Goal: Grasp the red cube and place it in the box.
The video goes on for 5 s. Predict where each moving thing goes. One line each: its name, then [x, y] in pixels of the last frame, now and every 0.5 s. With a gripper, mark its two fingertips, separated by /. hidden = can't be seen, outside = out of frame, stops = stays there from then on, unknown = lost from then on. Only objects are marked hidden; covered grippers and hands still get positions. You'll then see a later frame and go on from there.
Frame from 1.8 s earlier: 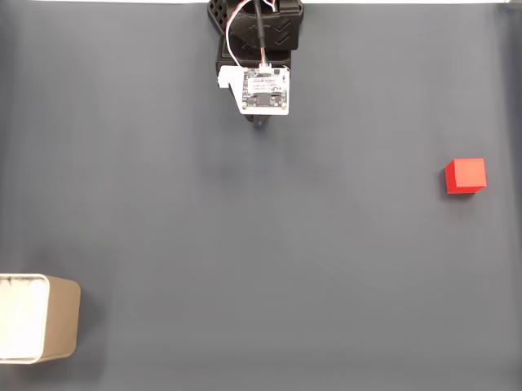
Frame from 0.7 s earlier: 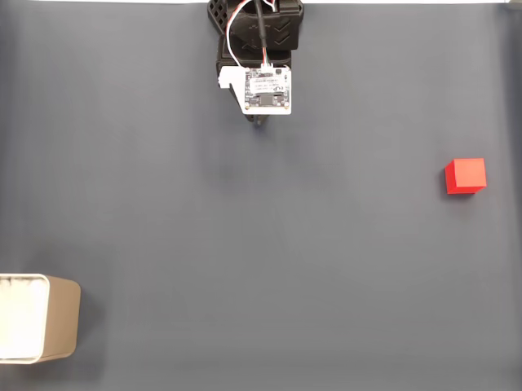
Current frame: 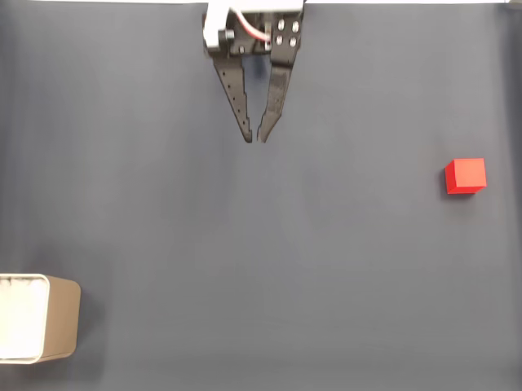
black robot gripper: [249, 142]/[263, 142] [249, 138]/[264, 138] [261, 154]/[274, 155] [291, 163]/[303, 163] [326, 157]/[337, 155] [369, 141]/[380, 138] [399, 129]/[415, 116] [425, 118]/[447, 94] [447, 112]/[474, 76] [454, 129]/[479, 85] [457, 145]/[482, 100]

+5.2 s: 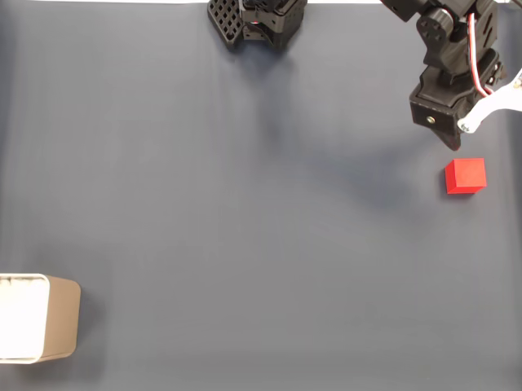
red cube: [466, 176] [466, 176] [466, 176] [467, 177] [470, 177] [477, 174] [483, 163] [484, 160] [484, 160] [484, 160] [489, 161]
black robot gripper: [456, 150]/[480, 105] [454, 163]/[480, 118] [449, 172]/[477, 129] [451, 180]/[478, 137] [454, 187]/[480, 143] [467, 188]/[492, 144] [477, 177]/[499, 134] [477, 174]/[494, 141] [473, 173]/[492, 146] stops

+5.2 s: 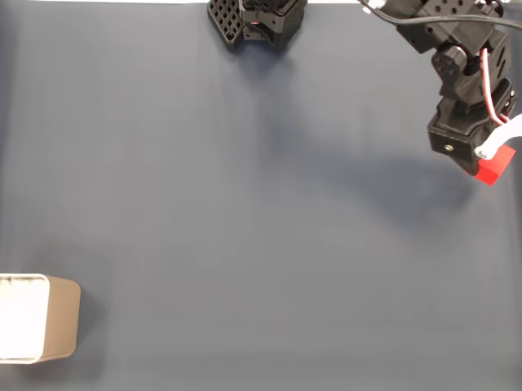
red cube: [492, 162] [480, 187] [432, 231] [358, 272] [260, 302] [157, 317] [94, 325] [57, 325] [20, 326] [3, 319] [0, 313]
black robot gripper: [474, 174]/[498, 148] [458, 199]/[488, 172] [409, 239]/[446, 216] [332, 275]/[378, 264] [234, 298]/[287, 301] [134, 312]/[187, 325] [72, 322]/[122, 337] [39, 320]/[83, 339] [7, 317]/[43, 342] [0, 309]/[20, 336] [0, 302]/[6, 329]

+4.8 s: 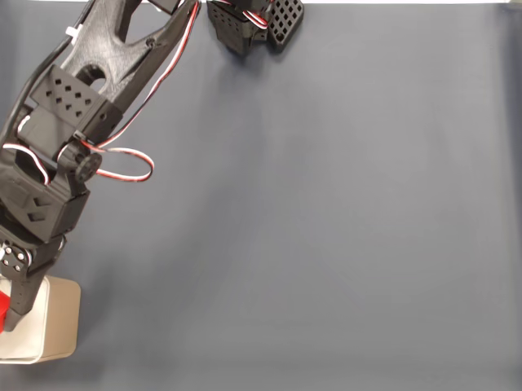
red cube: [0, 314] [0, 312] [0, 314] [11, 312] [20, 316] [22, 320] stops
black robot gripper: [0, 303]/[7, 330] [0, 301]/[3, 328] [0, 303]/[6, 330] [0, 305]/[30, 334] [0, 304]/[74, 339] [0, 304]/[92, 341] [0, 304]/[88, 345] [52, 300]/[109, 326] [141, 278]/[158, 281] [237, 187]/[248, 188] [256, 132]/[263, 132]

